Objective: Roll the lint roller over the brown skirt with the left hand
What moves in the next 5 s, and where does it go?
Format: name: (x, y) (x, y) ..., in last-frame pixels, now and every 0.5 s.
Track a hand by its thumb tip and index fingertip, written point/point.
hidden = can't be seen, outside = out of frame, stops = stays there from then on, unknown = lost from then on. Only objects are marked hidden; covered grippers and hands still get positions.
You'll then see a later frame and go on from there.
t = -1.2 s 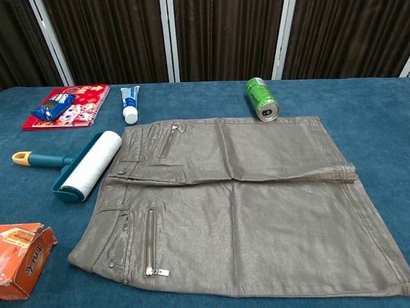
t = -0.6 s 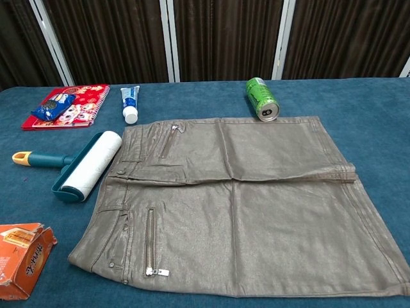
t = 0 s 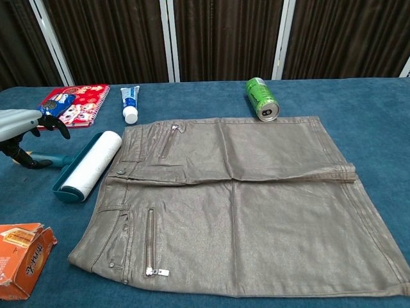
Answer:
teal and white lint roller: (79, 165) (79, 165) (79, 164) (79, 157) (101, 135) (138, 125) (159, 140) (197, 151) (223, 159) (189, 153) (139, 144)
left robot hand: (51, 162)/(69, 137) (50, 169)/(68, 147) (53, 169)/(67, 153) (54, 153)/(65, 144) (73, 121)/(85, 114) (112, 110)/(122, 102) (138, 122)/(147, 113) (175, 132)/(185, 123) (201, 139)/(210, 130) (163, 136)/(174, 127) (111, 131)/(122, 121)

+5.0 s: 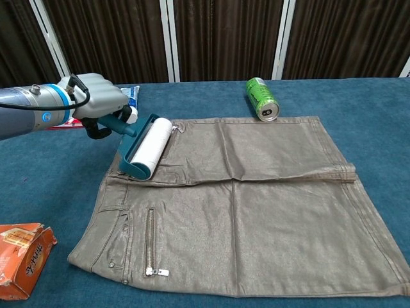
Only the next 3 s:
teal and white lint roller: (139, 144) (166, 148) (219, 160) (187, 153) (125, 148) (79, 149) (72, 153)
left robot hand: (111, 131)/(122, 121) (138, 134)/(150, 125) (190, 146)/(202, 136) (159, 135)/(170, 128) (96, 133)/(108, 128) (43, 134)/(60, 119) (9, 146)/(49, 92)

